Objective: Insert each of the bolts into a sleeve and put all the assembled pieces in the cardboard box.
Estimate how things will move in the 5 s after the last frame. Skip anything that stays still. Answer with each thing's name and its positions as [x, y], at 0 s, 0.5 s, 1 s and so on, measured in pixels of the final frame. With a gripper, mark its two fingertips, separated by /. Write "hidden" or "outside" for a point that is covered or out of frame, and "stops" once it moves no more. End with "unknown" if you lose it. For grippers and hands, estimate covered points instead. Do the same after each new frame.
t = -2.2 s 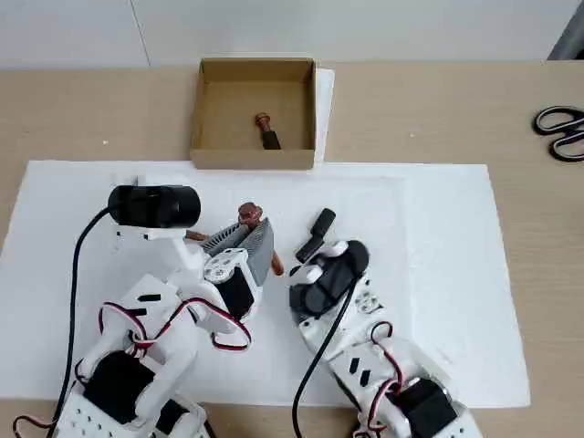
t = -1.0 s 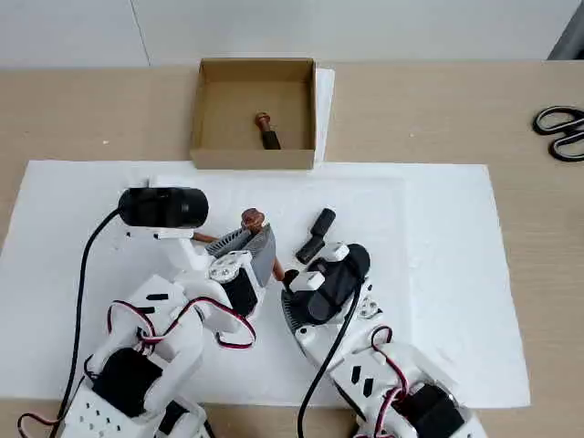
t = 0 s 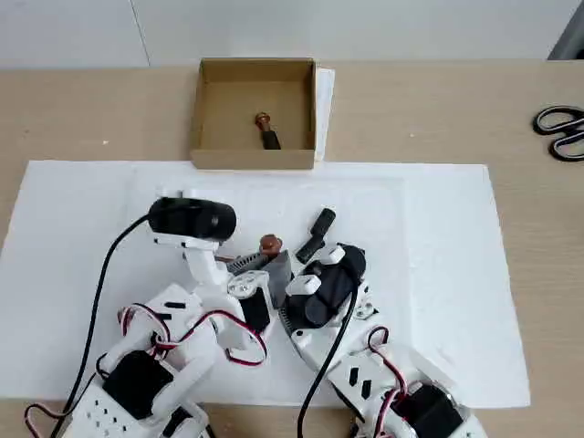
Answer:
cardboard box: [255, 113] [255, 113] [255, 113] [255, 113] [255, 113] [255, 113] [255, 113] [251, 109] [246, 103] stops
copper bolt with black sleeve: [267, 132] [267, 132] [267, 132] [267, 132] [267, 132] [267, 132] [267, 132] [264, 127] [260, 120] stops
copper bolt: [280, 266] [286, 278] [290, 288] [298, 282] [321, 256] [313, 198] [305, 134] [297, 101] [288, 76] [284, 78] hidden
black sleeve: [292, 287] hidden hidden hidden [329, 255] [313, 203] hidden hidden [285, 70] hidden hidden
left gripper: [266, 254]/[287, 251] [272, 265]/[291, 267] [274, 269]/[294, 280] [249, 243]/[271, 258] [216, 228]/[230, 229] [219, 225]/[231, 227] [220, 224]/[233, 226] [220, 228]/[233, 230] [220, 233]/[233, 235] stops
right gripper: [279, 295]/[302, 278] [281, 295]/[303, 279] [282, 295]/[304, 279] [287, 289]/[309, 275] [311, 266]/[332, 255] [302, 208]/[324, 198] [294, 143]/[316, 136] [287, 114]/[309, 106] [280, 92]/[301, 85] [276, 93]/[299, 85] [276, 99]/[301, 90]

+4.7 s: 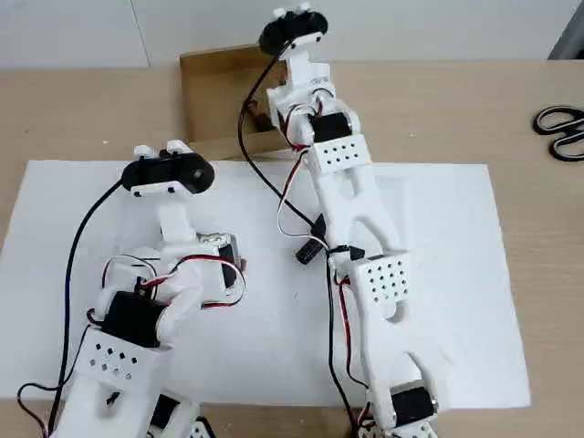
copper bolt: [284, 86] hidden hidden [285, 120] stops
black sleeve: [323, 223] [323, 223] [323, 223] [323, 223] [323, 223] [323, 223] [323, 223] [323, 223] [320, 224] [316, 224] [325, 200]
left gripper: [220, 235]/[233, 237] [220, 235]/[233, 237] [220, 235]/[233, 237] [220, 235]/[233, 237] [220, 235]/[233, 237] [220, 235]/[233, 237] [220, 235]/[233, 237] [220, 235]/[233, 237] [220, 235]/[233, 237] [220, 235]/[233, 237] [207, 216]/[220, 218]
right gripper: [275, 99]/[299, 90] [276, 99]/[302, 90] [291, 122]/[320, 115] [302, 173]/[330, 168] [304, 202]/[334, 197] [305, 224]/[337, 218] [301, 229]/[335, 227] [304, 226]/[336, 225] [304, 227]/[332, 225] [303, 226]/[328, 224] [312, 198]/[337, 197]

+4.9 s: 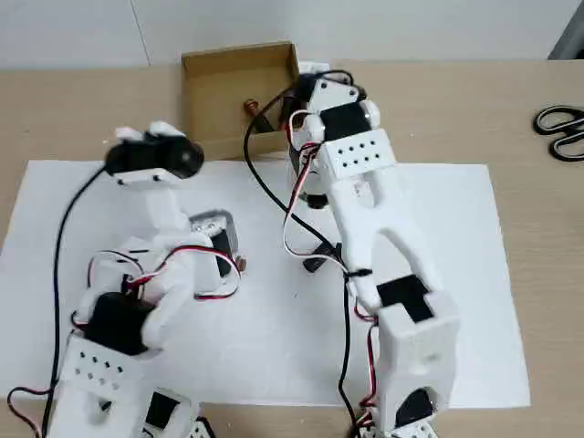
copper bolt: [214, 261] [214, 261] [214, 261] [214, 261] [214, 261] [214, 261] [214, 261] [213, 269] [211, 277] stops
copper bolt: hidden [192, 235] [192, 235] [192, 235] [192, 235] [192, 235] [191, 236] [191, 249] stops
black sleeve: [318, 198] [356, 208] [369, 248] [371, 253] [373, 258] [373, 263] [372, 266] [370, 263] stops
left gripper: [214, 214]/[227, 215] [177, 227]/[190, 229] [159, 192]/[172, 193] [170, 221]/[184, 221] [180, 243]/[195, 241] [181, 237]/[204, 230] [177, 236]/[206, 222] [176, 246]/[203, 233] [180, 253]/[207, 240] [176, 255]/[205, 239] [165, 256]/[196, 238]
right gripper: [304, 197]/[329, 195] [342, 203]/[368, 206] [353, 245]/[381, 248] [356, 250]/[383, 253] [359, 254]/[385, 257] [359, 260]/[385, 263] [358, 262]/[384, 265] [356, 260]/[383, 262] stops

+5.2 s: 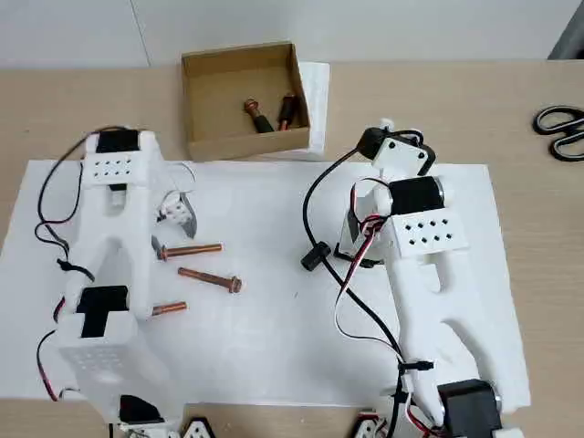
copper bolt: [211, 279] [211, 279] [211, 279] [211, 279] [211, 279] [211, 279] [211, 278] [211, 255] [211, 217] [213, 192] [215, 185]
black sleeve: [370, 258] [376, 261] [375, 258] [375, 257] [375, 257] [375, 257] [375, 257] hidden hidden hidden [347, 267]
left gripper: [161, 256]/[193, 238] [163, 258]/[196, 245] [171, 266]/[200, 274] [187, 268]/[207, 289] [204, 268]/[215, 300] [213, 269]/[219, 299] [217, 271]/[221, 290] [218, 250]/[223, 263] [216, 214]/[225, 225] [213, 186]/[225, 193] [205, 171]/[221, 173]
right gripper: [356, 255]/[382, 258] [362, 258]/[388, 261] [362, 255]/[388, 259] [361, 255]/[388, 258] [361, 255]/[388, 258] [361, 255]/[388, 258] [361, 255]/[388, 258] [356, 254]/[382, 256] [347, 253]/[372, 253] [339, 257]/[365, 255] [335, 269]/[361, 266]

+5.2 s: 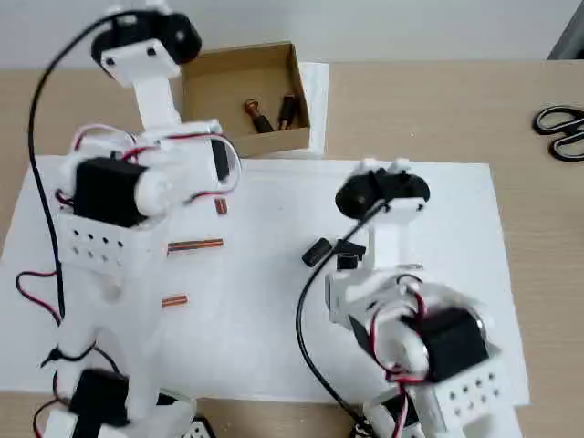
copper bolt: [215, 183] [225, 197] [234, 211] [246, 223] [257, 233] [268, 251] [278, 268] [276, 263] [268, 245] [267, 240] [277, 252]
black sleeve: [347, 267] [322, 273] [296, 278] [280, 281] [278, 282] [278, 282] hidden hidden hidden hidden hidden
left gripper: [203, 164]/[219, 164] [210, 179]/[228, 177] [217, 193]/[238, 189] [228, 205]/[249, 199] [242, 214]/[262, 210] [254, 235]/[274, 232] [264, 254]/[285, 254] [261, 246]/[291, 252] [253, 224]/[304, 236] [260, 231]/[297, 240] [276, 249]/[290, 254]
right gripper: [333, 274]/[360, 270] [309, 282]/[333, 272] [285, 291]/[307, 274] [269, 294]/[290, 275] [267, 291]/[288, 275] [270, 293]/[291, 276] [274, 296]/[296, 277] [273, 294]/[295, 277] [272, 291]/[294, 275] [273, 287]/[294, 271] [279, 283]/[299, 267]

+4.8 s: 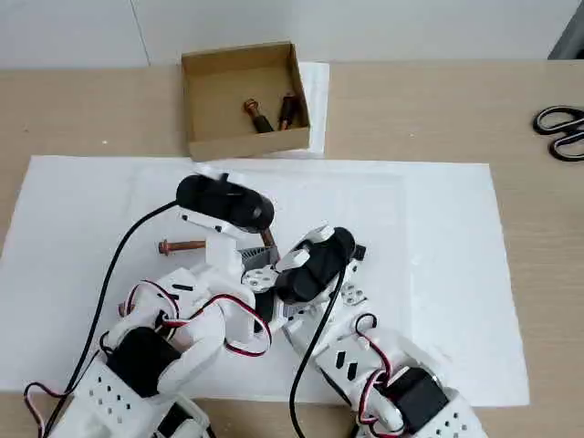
copper bolt: [269, 243] [289, 266] [282, 247] [277, 232] [276, 227] [275, 224] [258, 232] [250, 242] [270, 256] [256, 248] [242, 240]
black sleeve: hidden hidden hidden [288, 267] [290, 271] [292, 276] [287, 283] [286, 283] [287, 286] [283, 285] [280, 283]
left gripper: [270, 247]/[285, 251] [284, 251]/[297, 258] [279, 249]/[294, 254] [272, 239]/[294, 252] [264, 227]/[295, 241] [257, 215]/[296, 226] [253, 214]/[289, 222] [243, 216]/[264, 214] [260, 231]/[279, 230] [243, 223]/[264, 219] [227, 214]/[249, 208]

